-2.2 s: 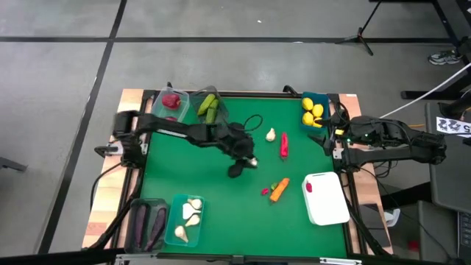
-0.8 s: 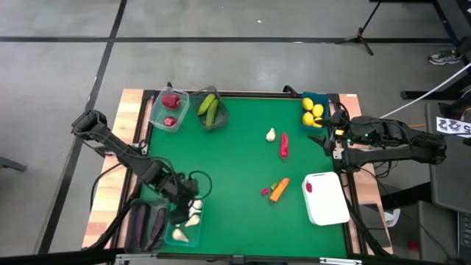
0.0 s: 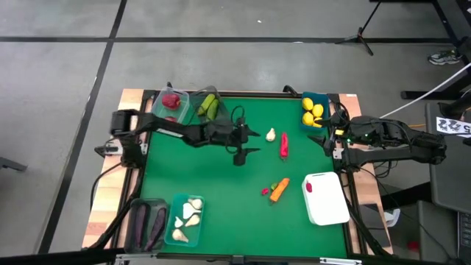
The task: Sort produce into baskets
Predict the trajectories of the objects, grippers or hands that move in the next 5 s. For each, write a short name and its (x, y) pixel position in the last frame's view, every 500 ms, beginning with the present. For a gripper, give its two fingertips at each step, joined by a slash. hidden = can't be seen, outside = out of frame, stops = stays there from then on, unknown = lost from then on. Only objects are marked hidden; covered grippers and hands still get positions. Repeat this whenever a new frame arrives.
white garlic bulb: (271, 135) (271, 135) (271, 135) (270, 135) (270, 135) (270, 134) (270, 135) (267, 145) (237, 172) (202, 196) (185, 220)
robot's left gripper: (260, 137)/(260, 149) (273, 129)/(273, 143) (275, 123)/(277, 137) (272, 126)/(276, 139) (269, 130)/(273, 142) (270, 133)/(274, 141) (270, 134)/(273, 140) (275, 136)/(277, 144) (239, 168)/(237, 177) (201, 194)/(200, 204) (182, 211)/(183, 223)

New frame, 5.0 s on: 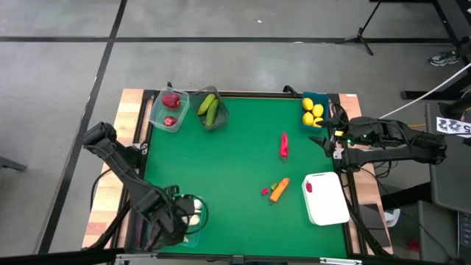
white garlic bulb: (185, 220) (187, 229) (188, 233) stops
robot's left gripper: (182, 211)/(183, 223) (199, 190)/(199, 206) (245, 162)/(245, 176) (266, 180)/(262, 194) (266, 178)/(261, 191) (266, 176)/(261, 188) (266, 172)/(263, 185) (267, 160)/(264, 172) (264, 141)/(264, 152) (267, 147)/(267, 159) (268, 161)/(270, 174)
robot's right gripper: (309, 137)/(316, 124) (309, 137)/(316, 124) (309, 137)/(316, 125) (309, 138)/(315, 125) (309, 138)/(316, 125) (309, 138)/(315, 126) (309, 138)/(315, 125) (309, 135)/(316, 121) (302, 135)/(309, 121) (299, 131)/(306, 116) (299, 133)/(305, 117)

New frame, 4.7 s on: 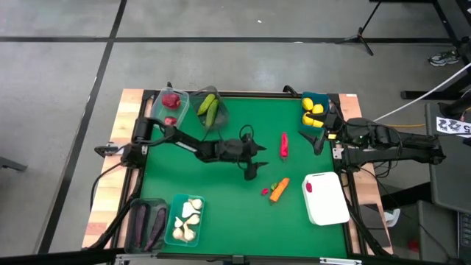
robot's left gripper: (267, 149)/(269, 162) (269, 171)/(269, 185) (274, 179)/(273, 193) (270, 184)/(269, 197) (268, 186)/(268, 197) (270, 187)/(270, 193) (272, 181)/(272, 186) (268, 187)/(267, 198) (268, 182)/(268, 194) (269, 185)/(269, 197) (268, 188)/(268, 194)
robot's right gripper: (299, 131)/(306, 116) (298, 136)/(304, 120) (298, 138)/(303, 122) stops

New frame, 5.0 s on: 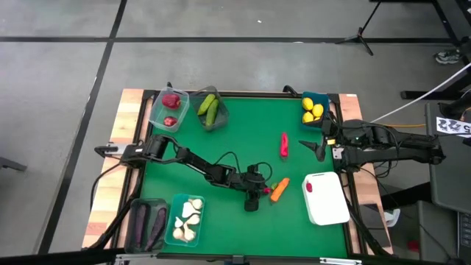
small red radish: (266, 190) (267, 188) (274, 179) (288, 178) (303, 177) (317, 177) (314, 183) stops
small red radish: (309, 188) (309, 188) (309, 188) (309, 188) (309, 188) (309, 188) (311, 193) (316, 207) stops
robot's left gripper: (268, 188)/(268, 194) (269, 189)/(269, 191) (274, 178)/(274, 181) (291, 166)/(291, 168) (311, 174)/(312, 177) (318, 175)/(319, 178) (318, 177)/(318, 187) (299, 146)/(305, 155) (288, 140)/(295, 146) (286, 143)/(293, 149) (287, 150)/(291, 153)

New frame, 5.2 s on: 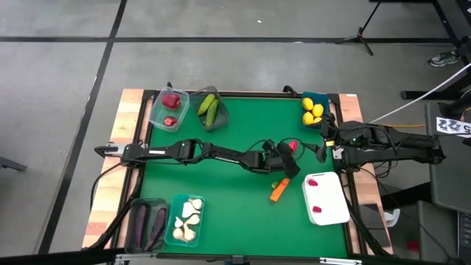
red chili pepper: (288, 152) (286, 155) (286, 155) (286, 155) (286, 155) (286, 155) (280, 151) (277, 148) hidden (276, 148) hidden
robot's left gripper: (288, 152)/(291, 154) (285, 151)/(285, 151) (280, 151)/(281, 152) (286, 152)/(289, 161) (284, 153)/(288, 164) (285, 157)/(287, 162) (283, 160)/(283, 160) (289, 150)/(290, 159) (283, 140)/(283, 153) (281, 147)/(281, 159) (277, 143)/(277, 154)

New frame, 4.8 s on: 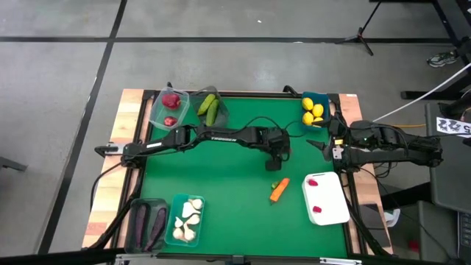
red chili pepper: hidden hidden (268, 150) (295, 159) (319, 168) (316, 180) (316, 175) (313, 187) (318, 194) (324, 195) (324, 195)
robot's left gripper: (280, 147)/(280, 159) (276, 143)/(277, 153) (277, 147)/(277, 151) (291, 159)/(291, 163) (325, 167)/(325, 173) (324, 179)/(323, 185) (324, 175)/(324, 181) (324, 183)/(323, 191) (324, 176)/(323, 188) (303, 164)/(303, 175) (291, 179)/(294, 188)
robot's right gripper: (307, 140)/(312, 124) (307, 140)/(312, 124) (307, 140)/(312, 124) (319, 114)/(332, 102) (335, 106)/(348, 94) (337, 108)/(348, 95) (336, 109)/(347, 96) (336, 113)/(347, 100) (332, 127)/(338, 112) (333, 136)/(337, 121) (333, 134)/(338, 120)

